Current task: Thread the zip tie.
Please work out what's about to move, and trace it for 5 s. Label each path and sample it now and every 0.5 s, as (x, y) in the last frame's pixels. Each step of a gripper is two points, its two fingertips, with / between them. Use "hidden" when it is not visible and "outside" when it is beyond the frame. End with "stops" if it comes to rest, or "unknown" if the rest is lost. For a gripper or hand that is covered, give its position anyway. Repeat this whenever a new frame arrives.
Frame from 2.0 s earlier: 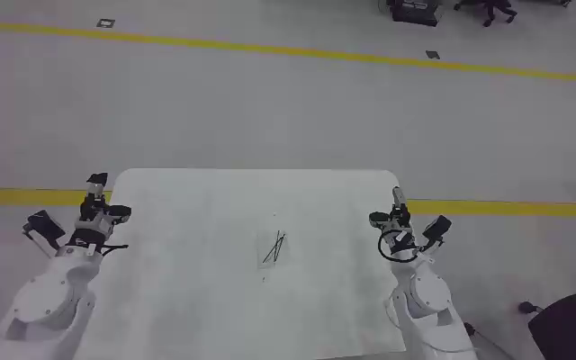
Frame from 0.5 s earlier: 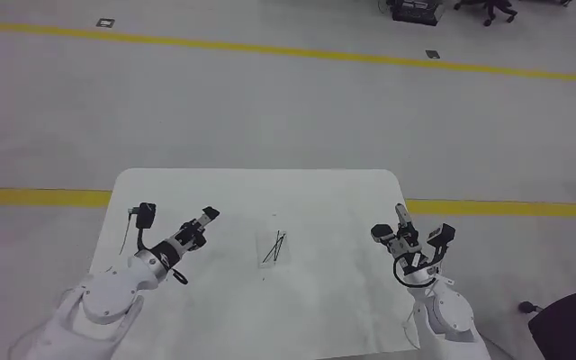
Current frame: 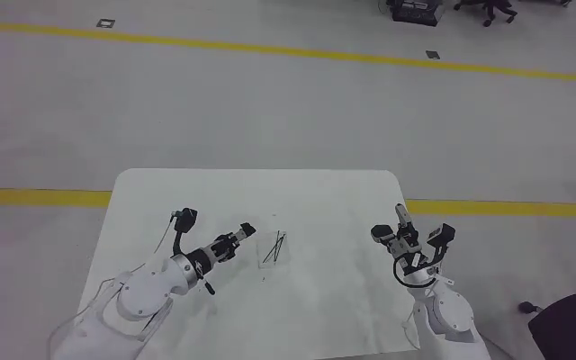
left gripper: (251, 229)/(231, 254) (296, 247)/(275, 257) (301, 243)/(279, 253) (302, 240)/(280, 249) (298, 240)/(278, 247) stops

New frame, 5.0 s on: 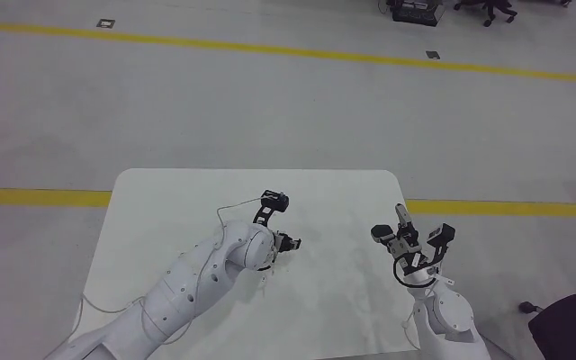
left gripper: (299, 244)/(281, 249) (292, 242)/(278, 247) (284, 241)/(275, 246) (284, 243)/(275, 247) (285, 244)/(275, 247) (283, 245)/(275, 247) (282, 245)/(275, 247) (281, 246)/(274, 247) (284, 248)/(275, 249) stops

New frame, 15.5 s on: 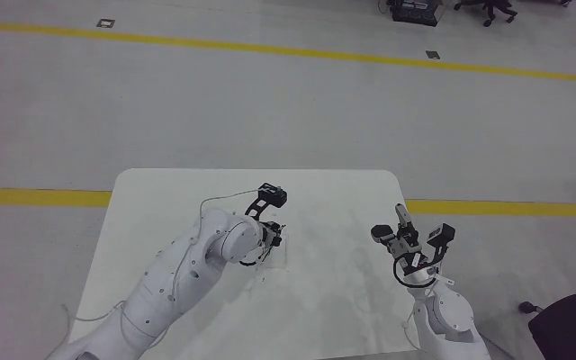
black zip tie: (274, 241) (278, 239) (282, 238) (286, 239) (289, 240) (292, 244) (291, 242) stops
black zip tie: (275, 240) (279, 238) (283, 237) (287, 238) (291, 240) (293, 243) (294, 241) (294, 240) stops
left gripper: (278, 240)/(275, 239) (281, 235)/(278, 237) (284, 232)/(282, 235) (288, 232)/(286, 235) stops
right gripper: (399, 206)/(375, 232) (382, 209)/(362, 229) (365, 211)/(348, 228) (350, 210)/(333, 228) (333, 210)/(317, 227) (315, 213)/(304, 227) (308, 218)/(300, 231) (302, 222)/(297, 231) stops

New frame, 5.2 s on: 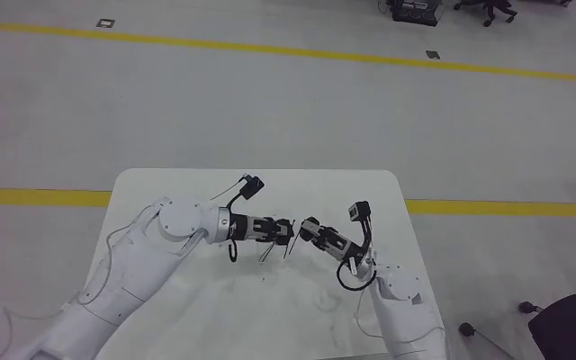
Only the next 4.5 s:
black zip tie: (289, 238) (290, 233) (286, 225) (279, 210) (278, 202) (275, 196) (270, 192) (266, 188) stops
black zip tie: (297, 237) (316, 225) (323, 218) stops
left gripper: (292, 231)/(290, 235) (293, 226)/(291, 230) (290, 219)/(287, 223) (284, 205)/(281, 209) (282, 197)/(280, 201) (279, 191)/(277, 195) (273, 186)/(272, 191) (268, 182)/(267, 186) stops
right gripper: (304, 223)/(301, 231) (323, 215)/(319, 222) (329, 210)/(326, 217) (330, 205)/(327, 213) stops

